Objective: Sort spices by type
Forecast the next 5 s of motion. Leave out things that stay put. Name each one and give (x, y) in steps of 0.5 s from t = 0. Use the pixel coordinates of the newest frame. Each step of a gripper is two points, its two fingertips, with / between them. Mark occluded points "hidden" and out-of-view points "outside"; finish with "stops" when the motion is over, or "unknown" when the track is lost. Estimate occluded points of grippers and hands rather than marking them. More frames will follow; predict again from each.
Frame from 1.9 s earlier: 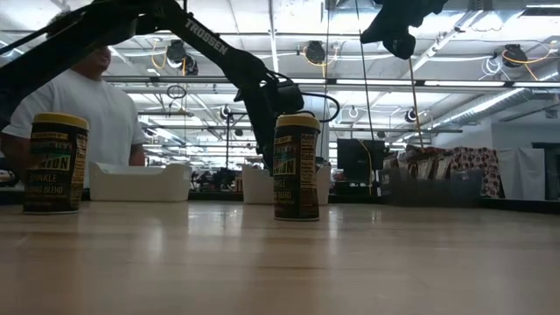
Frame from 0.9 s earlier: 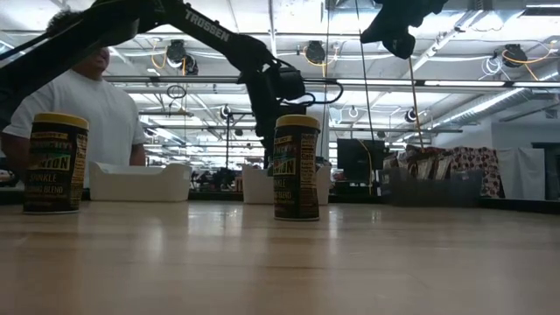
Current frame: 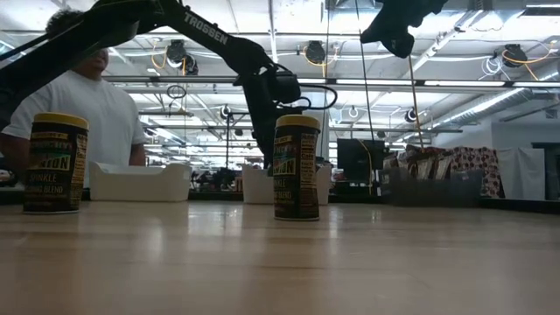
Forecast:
robot's left gripper: (276, 169)/(277, 168) (271, 173)/(272, 174) (269, 179)/(270, 182) (266, 187)/(267, 190) (266, 188)/(265, 191) (267, 185)/(266, 189) (270, 172)/(270, 175) (266, 171)/(268, 172) (265, 171)/(268, 173) (263, 183)/(266, 185) (263, 191)/(266, 193)

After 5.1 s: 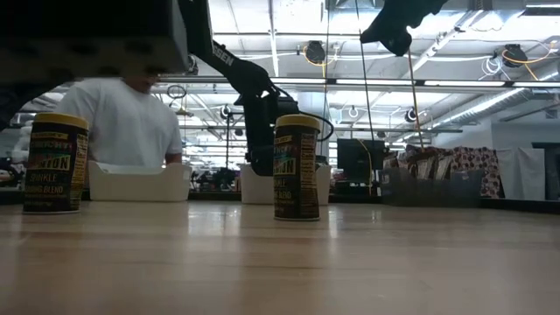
green spice jar with dark cap: hidden hidden hidden (280, 135) (283, 78) (288, 44) (291, 20) (291, 8) (291, 8) (291, 8) (292, 13)
robot's left gripper: (263, 192)/(266, 193) (260, 189)/(262, 190) (263, 170)/(264, 170) (269, 132)/(270, 125) (269, 76)/(267, 59) (279, 64)/(280, 47) (292, 41)/(294, 23) (294, 26)/(295, 7) (294, 26)/(295, 7) (294, 28)/(295, 5) (289, 39)/(291, 12)
robot's right gripper: (361, 39)/(361, 39) (361, 39)/(361, 39) (361, 39)/(361, 39) (361, 39)/(361, 39) (347, 28)/(347, 28) (327, 26)/(328, 45) outside/(302, 29) outside/(293, 19) outside/(292, 14) outside/(292, 7) outside/(292, 11)

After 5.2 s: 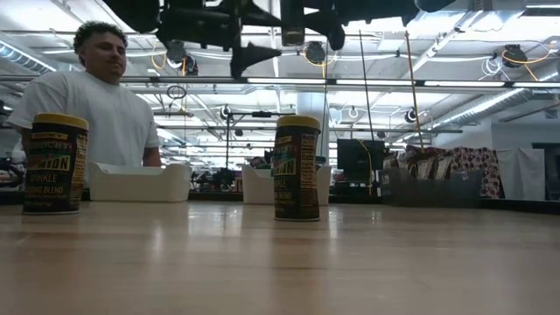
green spice jar with dark cap: (292, 17) (299, 59) (301, 86) (301, 96) (301, 99) (301, 98) (302, 99) (289, 100) (268, 102) (252, 117) (253, 143)
robot's left gripper: (282, 51)/(284, 23) (250, 50)/(262, 22) (260, 76)/(277, 51) (272, 91)/(291, 66) (281, 99)/(300, 75) (285, 96)/(303, 72) (286, 94)/(300, 77) (283, 96)/(297, 78) (260, 92)/(266, 81) (252, 100)/(251, 96) (257, 127)/(253, 126)
robot's right gripper: (292, 2)/(292, 16) (298, 51)/(302, 57) (291, 77)/(297, 82) (295, 93)/(301, 97) (296, 95)/(302, 98) (296, 95)/(302, 99) (295, 94)/(302, 99) (296, 84)/(305, 91) (319, 51)/(328, 61) stops

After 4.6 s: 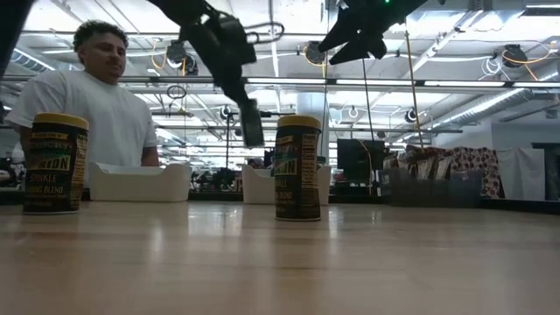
green spice jar with dark cap: (251, 123) (254, 148) (257, 160) (260, 171) (262, 174) stops
robot's left gripper: (251, 108)/(249, 104) (255, 131)/(252, 130) (258, 145)/(254, 146) (262, 155)/(258, 158) (260, 158)/(255, 162) (260, 158)/(256, 162) (263, 137)/(260, 141) (256, 74)/(257, 63) (256, 25)/outside (294, 44)/(295, 15) (306, 92)/(304, 75)
robot's right gripper: (320, 50)/(330, 62) (320, 51)/(331, 62) (321, 54)/(332, 65) (322, 56)/(333, 66) (322, 56)/(333, 66) (323, 56)/(333, 67) (323, 56)/(333, 67) (320, 47)/(328, 62) (338, 28)/(338, 46) (350, 13)/(351, 37) outside/(368, 30)

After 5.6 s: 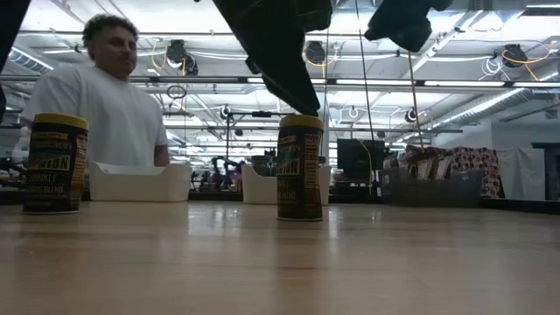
black seasoning canister with yellow lid: (299, 168) (297, 168) (292, 168) (286, 159) (251, 120) (222, 111) (203, 125) (183, 140) (180, 157) (179, 167) (179, 173)
robot's left gripper: (315, 119)/(315, 111) (315, 146)/(313, 142) (308, 152)/(303, 151) (303, 152)/(299, 150) (267, 97)/(271, 88) (201, 100)/(211, 98) (178, 111)/(189, 110) (179, 129)/(190, 129) (177, 151)/(189, 152) (177, 160)/(190, 161) (177, 164)/(190, 166)
robot's right gripper: (370, 30)/(368, 36) (368, 27)/(368, 28) (368, 28)/(368, 28) (367, 29)/(367, 29) (358, 41)/(358, 41) (343, 54)/(343, 54) (336, 55)/(336, 55) stops

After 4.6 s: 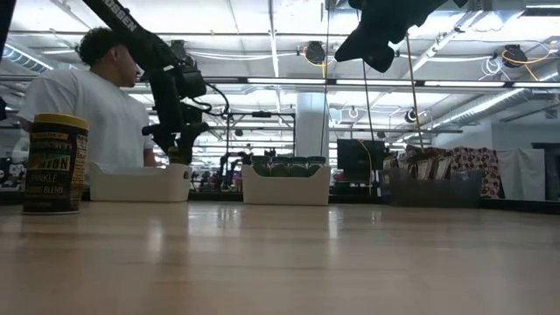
robot's left gripper: (176, 161)/(189, 162) (177, 164)/(190, 166) (176, 165)/(189, 167) (173, 165)/(190, 167) (174, 139)/(192, 141) (170, 88)/(184, 71) (133, 77)/(131, 53) (97, 103)/(68, 83) (84, 134)/(45, 120) (81, 153)/(41, 143) (77, 152)/(43, 145)
robot's right gripper: (337, 57)/(337, 57) (336, 56)/(336, 56) (336, 56)/(336, 56) (336, 56)/(336, 56) (336, 56)/(336, 56) (333, 52)/(333, 52) (331, 47)/(331, 47) stops

